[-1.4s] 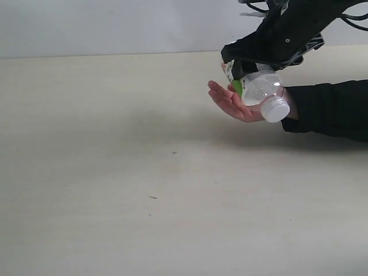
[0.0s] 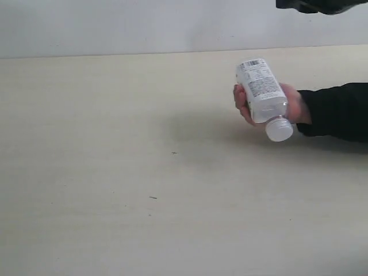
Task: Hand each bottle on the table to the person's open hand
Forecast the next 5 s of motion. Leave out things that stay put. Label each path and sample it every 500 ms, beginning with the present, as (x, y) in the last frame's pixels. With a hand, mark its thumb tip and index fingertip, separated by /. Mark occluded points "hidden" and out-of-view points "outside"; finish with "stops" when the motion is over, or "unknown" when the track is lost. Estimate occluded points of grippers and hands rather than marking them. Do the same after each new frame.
clear plastic bottle with white cap: (263, 97) (363, 59) hidden hidden hidden hidden hidden hidden hidden hidden hidden
person's hand: (258, 72)/(237, 87) (359, 12)/(319, 50) outside outside outside outside (366, 135)/(357, 125) (358, 143)/(350, 138) (355, 145)/(348, 141) (356, 127)/(330, 116) (354, 140)/(340, 147)

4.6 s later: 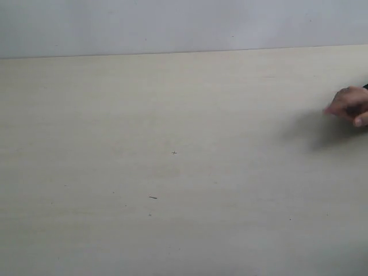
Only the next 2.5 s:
person's hand: (357, 124)/(326, 112) (354, 141)/(339, 147) stops

